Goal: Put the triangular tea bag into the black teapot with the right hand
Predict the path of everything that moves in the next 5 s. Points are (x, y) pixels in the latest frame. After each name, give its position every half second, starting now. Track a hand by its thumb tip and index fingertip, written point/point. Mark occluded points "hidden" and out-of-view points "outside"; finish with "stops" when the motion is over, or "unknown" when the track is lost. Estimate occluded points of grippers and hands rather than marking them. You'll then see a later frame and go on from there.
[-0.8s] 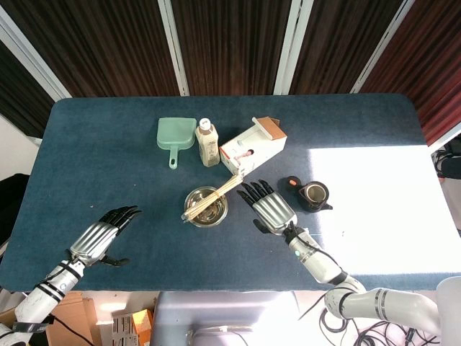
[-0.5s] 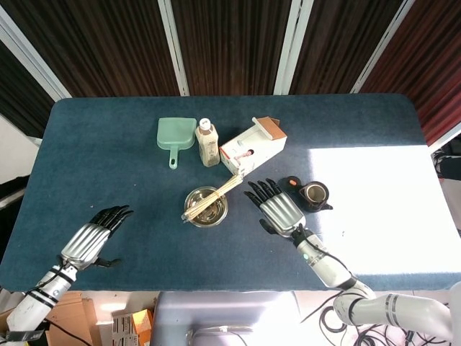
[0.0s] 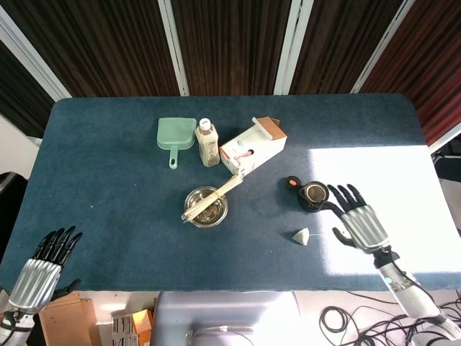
triangular tea bag: (301, 236) (301, 236) (301, 236) (301, 236) (301, 236) (301, 236) (301, 236) (302, 236) (314, 214) (321, 192) (314, 188)
left robot hand: (79, 281)/(82, 234) (81, 292)/(82, 246) (80, 292)/(80, 246) (79, 292)/(79, 246) (78, 292)/(77, 246) (77, 292)/(76, 246) (75, 291)/(74, 244) (74, 284)/(74, 236) (85, 268)/(92, 218) (88, 269)/(98, 220) (89, 272)/(100, 224)
right robot hand: (333, 229)/(322, 207) (364, 239)/(358, 224) (359, 240)/(356, 229) (351, 241)/(348, 230) (348, 240)/(346, 232) (345, 238)/(344, 233) (345, 234)/(344, 230) (341, 225)/(340, 221) (326, 203)/(325, 198) (329, 175)/(330, 170) (336, 165)/(337, 160)

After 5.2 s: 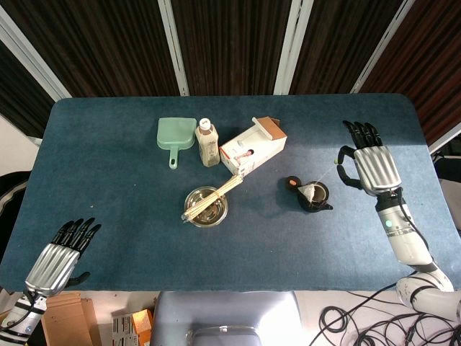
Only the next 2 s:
triangular tea bag: (308, 192) (319, 190) (316, 195) stops
left robot hand: (89, 273)/(101, 225) (89, 275)/(102, 227) (82, 280)/(91, 232) (74, 287)/(76, 240) (71, 293)/(66, 247)
right robot hand: (339, 166)/(339, 161) (340, 171)/(341, 167) (342, 188)/(342, 169) (359, 220)/(360, 178) (382, 248)/(387, 204)

